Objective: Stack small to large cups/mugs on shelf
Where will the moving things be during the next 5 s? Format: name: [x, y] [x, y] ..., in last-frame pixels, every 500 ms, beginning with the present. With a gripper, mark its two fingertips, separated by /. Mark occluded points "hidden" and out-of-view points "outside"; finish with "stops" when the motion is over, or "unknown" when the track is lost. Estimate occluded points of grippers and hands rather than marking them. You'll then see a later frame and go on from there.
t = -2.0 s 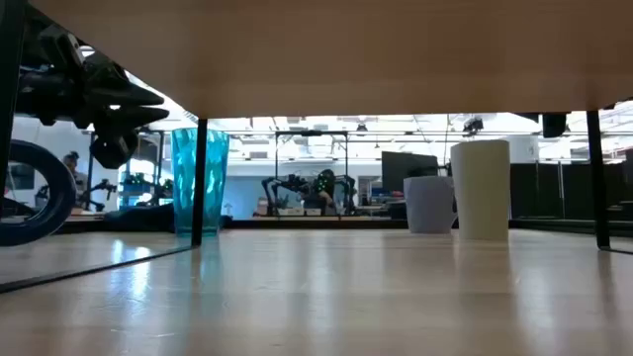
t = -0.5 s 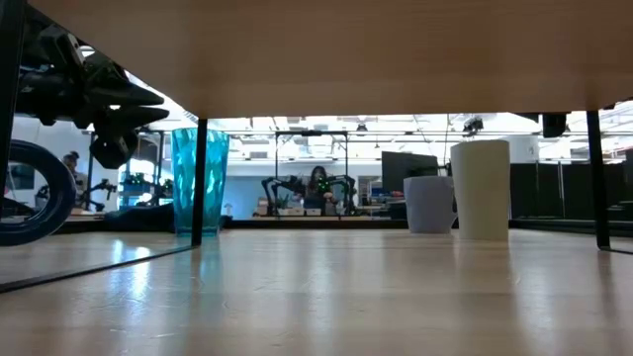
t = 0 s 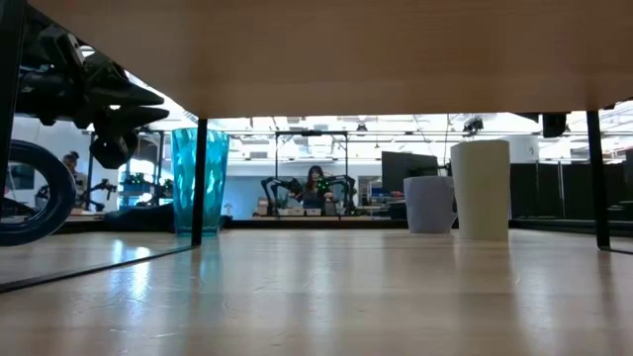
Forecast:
left gripper: [164, 100]/[169, 114] [164, 100]/[169, 114] [168, 91]/[172, 105] [174, 67]/[178, 80] [176, 39]/[179, 51] outside outside outside outside outside [192, 135]/[205, 131]
right gripper: [497, 92]/[494, 105] [497, 92]/[494, 105] [497, 92]/[494, 104] [497, 86]/[494, 99] [497, 75]/[494, 87] [495, 78]/[491, 91] [494, 79]/[491, 92] [493, 80]/[489, 93] [490, 80]/[486, 93] [493, 84]/[489, 97] [497, 87]/[493, 100]

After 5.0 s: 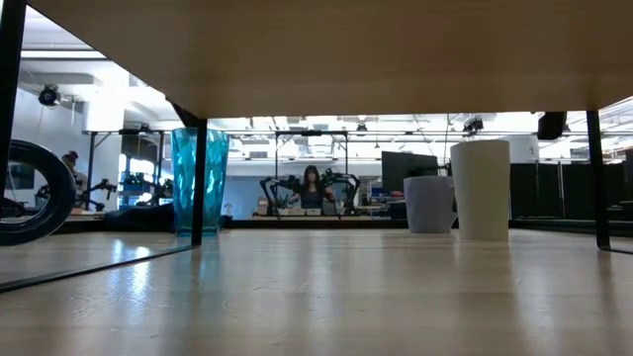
translucent blue tumbler: [200, 182] [200, 182] [192, 178] [194, 113] hidden hidden hidden hidden hidden hidden hidden
left gripper: [192, 135]/[205, 131] [193, 140]/[203, 138] [188, 143]/[196, 141] [193, 79]/[201, 77] outside outside outside outside outside outside outside
right gripper: [497, 87]/[493, 100] [497, 87]/[493, 100] [497, 87]/[493, 100] [497, 87]/[493, 100] [497, 87]/[493, 100] [496, 89]/[492, 102] [493, 87]/[489, 100] [491, 84]/[487, 97] [488, 69]/[484, 82] outside outside

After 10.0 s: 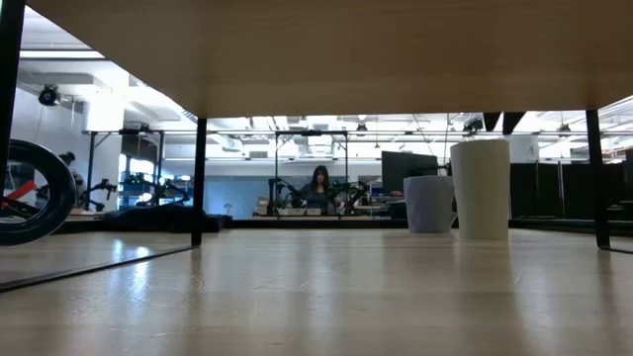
tall cream cup: [482, 189] [482, 189] [484, 188] [492, 185] [467, 146] hidden hidden hidden hidden hidden hidden
right gripper: [489, 132]/[506, 134] [493, 150]/[509, 152] [501, 158]/[513, 160] [509, 157]/[517, 158] [491, 120]/[498, 122] outside outside outside outside outside outside

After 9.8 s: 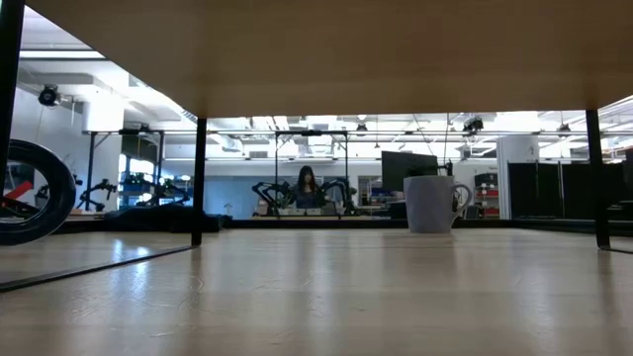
lavender mug: [433, 204] [433, 204] [433, 204] [433, 204] [433, 204] [433, 204] [431, 200] [433, 171] hidden hidden hidden
right gripper: outside outside [438, 172]/[450, 175] [439, 181]/[450, 183] [440, 194]/[450, 196] [441, 202]/[448, 203] [439, 198]/[444, 199] [441, 170]/[446, 171] outside outside outside

